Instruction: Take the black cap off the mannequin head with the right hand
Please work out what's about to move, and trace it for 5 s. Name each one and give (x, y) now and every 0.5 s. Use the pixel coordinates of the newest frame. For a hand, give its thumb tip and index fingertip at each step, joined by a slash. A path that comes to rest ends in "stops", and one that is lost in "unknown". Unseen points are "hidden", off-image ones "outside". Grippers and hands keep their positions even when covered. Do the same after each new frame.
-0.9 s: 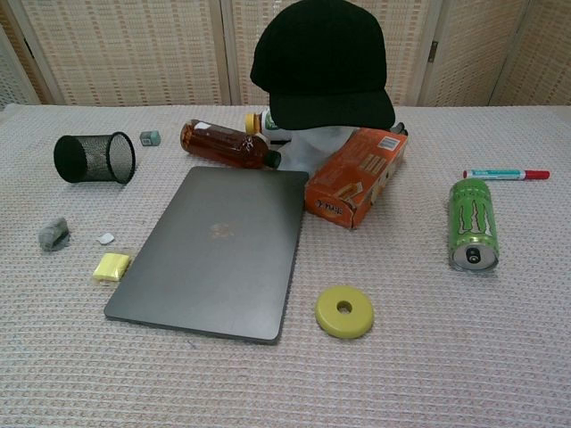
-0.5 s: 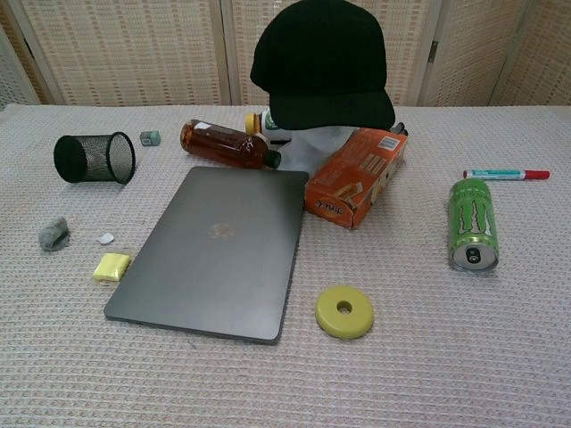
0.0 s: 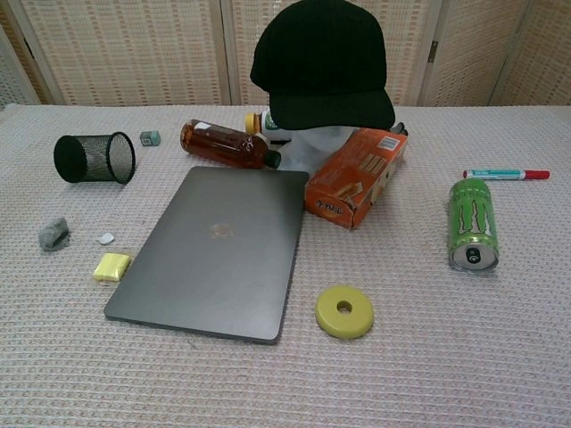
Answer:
black baseball cap: (322, 65) (322, 65) (322, 65) (322, 65) (319, 67) (320, 51) (330, 29) (361, 10) (456, 41) (499, 88) (513, 121)
right robot hand: outside (569, 122)/(541, 61) (433, 152)/(407, 89) (389, 138)/(372, 77) (363, 131)/(355, 83) (371, 92)/(362, 64) (390, 46)/(381, 14) outside outside outside outside

